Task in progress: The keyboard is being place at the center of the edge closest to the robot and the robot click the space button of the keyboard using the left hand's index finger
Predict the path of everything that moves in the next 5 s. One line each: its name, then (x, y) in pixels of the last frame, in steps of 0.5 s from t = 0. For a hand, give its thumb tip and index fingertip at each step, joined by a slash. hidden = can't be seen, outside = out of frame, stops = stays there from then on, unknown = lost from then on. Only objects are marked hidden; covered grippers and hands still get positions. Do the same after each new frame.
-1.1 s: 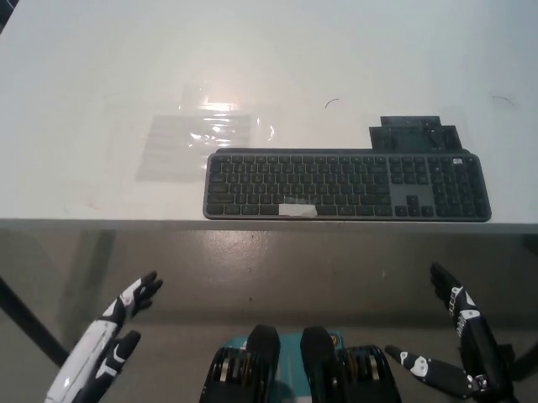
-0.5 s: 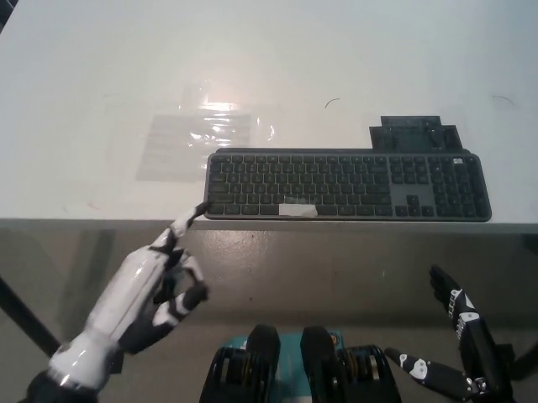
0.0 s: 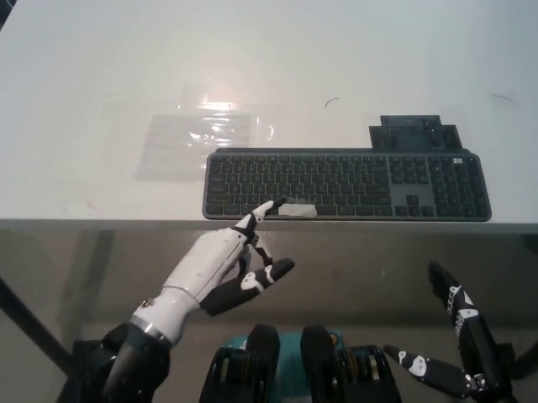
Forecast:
left robot hand: (292, 263)/(284, 199) (307, 251)/(293, 199) (306, 241)/(289, 198) (308, 248)/(289, 209) (314, 264)/(294, 228) (320, 252)/(302, 221) (323, 249)/(303, 210) (317, 238)/(298, 204) (323, 246)/(302, 203) (324, 251)/(303, 203) (338, 287)/(320, 237)
right robot hand: (386, 348)/(433, 264) (384, 341)/(431, 257) (383, 338)/(430, 253) (384, 336)/(431, 250) (384, 333)/(431, 247) (385, 330)/(431, 243) (385, 330)/(431, 243) (385, 330)/(431, 243) (385, 329)/(432, 242) (384, 322)/(431, 234) (384, 322)/(431, 235)

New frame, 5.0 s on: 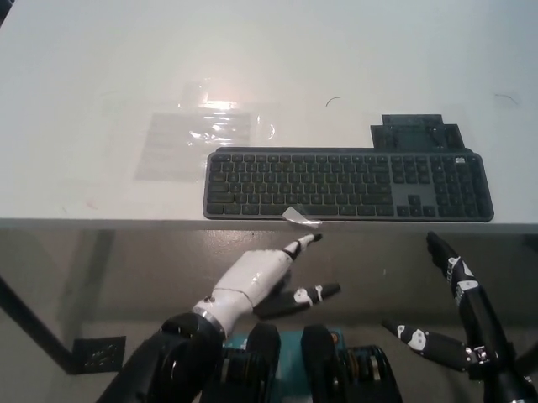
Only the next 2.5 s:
left robot hand: (338, 287)/(320, 237) (371, 293)/(366, 193) (243, 378)/(265, 264) (186, 384)/(205, 307) (166, 370)/(181, 313) (150, 358)/(164, 309)
right robot hand: (384, 322)/(431, 235) (384, 328)/(430, 242) (385, 332)/(431, 247) (386, 339)/(431, 254) (386, 344)/(431, 259) (387, 348)/(430, 263)

